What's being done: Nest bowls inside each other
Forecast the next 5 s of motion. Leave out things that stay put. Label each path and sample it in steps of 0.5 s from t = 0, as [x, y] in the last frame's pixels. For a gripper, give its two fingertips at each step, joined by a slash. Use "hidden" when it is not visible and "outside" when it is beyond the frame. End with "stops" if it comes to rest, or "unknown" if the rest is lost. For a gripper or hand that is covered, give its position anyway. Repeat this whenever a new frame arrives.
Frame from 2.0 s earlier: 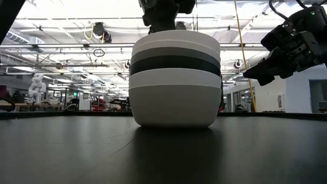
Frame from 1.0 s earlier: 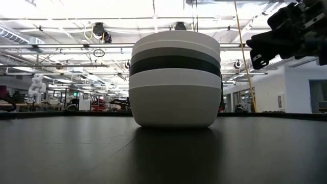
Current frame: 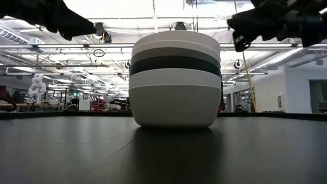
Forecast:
left gripper: [96, 31]/[93, 24] [96, 32]/[93, 26] [95, 32]/[92, 25] [94, 31]/[90, 25] [88, 36]/[82, 30] [77, 34]/[68, 27] [66, 33]/[54, 25] [67, 46]/[53, 37] [66, 51]/[60, 44] [74, 57]/[65, 49] [78, 64]/[68, 54]
right gripper: [227, 21]/[232, 17] [207, 34]/[212, 30] [207, 40]/[211, 36] [208, 39]/[212, 36] [217, 32]/[221, 28] [230, 38]/[235, 34] [243, 44]/[248, 40] [247, 32]/[251, 28] [244, 40]/[246, 38] [239, 49]/[241, 46] [236, 56]/[238, 54]

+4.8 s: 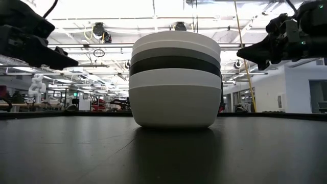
left gripper: [78, 63]/[67, 54] [78, 64]/[69, 55] [79, 60]/[71, 54] [79, 57]/[74, 54] [78, 54]/[74, 53] [76, 53]/[72, 52] [74, 52]/[71, 51] [77, 53]/[74, 51] stops
right gripper: [237, 54]/[239, 52] [236, 58]/[238, 57] [237, 60]/[239, 59] [238, 62]/[240, 61] [238, 63]/[240, 62] stops

